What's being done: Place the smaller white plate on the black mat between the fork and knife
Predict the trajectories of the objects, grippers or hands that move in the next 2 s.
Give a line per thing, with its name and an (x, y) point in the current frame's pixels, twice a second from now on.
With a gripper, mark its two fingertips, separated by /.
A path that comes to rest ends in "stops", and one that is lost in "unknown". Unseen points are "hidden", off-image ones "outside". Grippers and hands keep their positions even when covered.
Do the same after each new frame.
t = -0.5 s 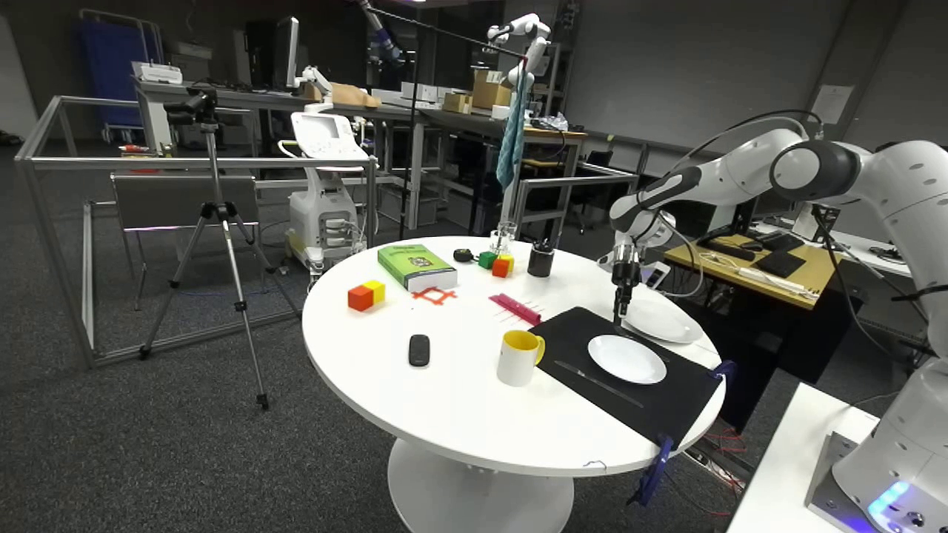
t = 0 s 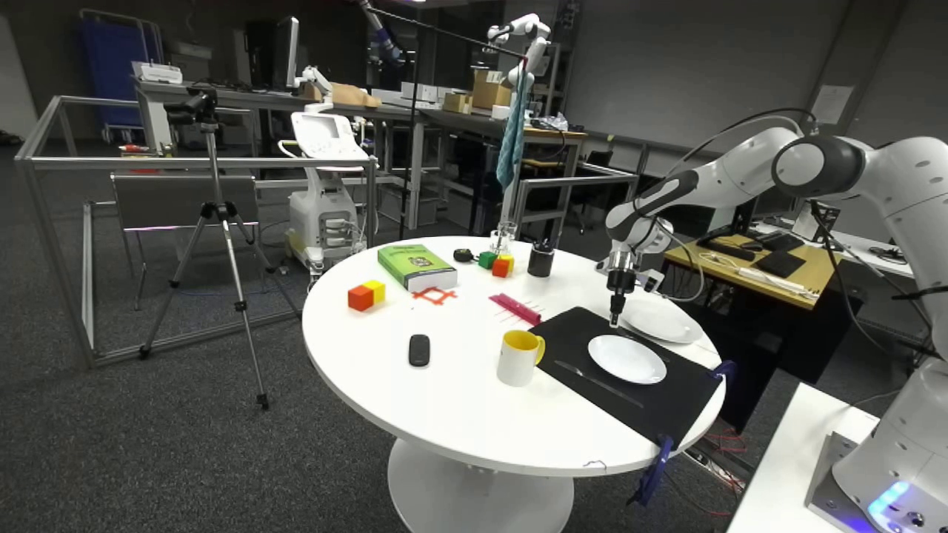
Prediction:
gripper: (613, 333)/(615, 329) (608, 326)/(608, 325) (603, 311)/(601, 313) (611, 299)/(605, 300) (628, 278)/(618, 281)

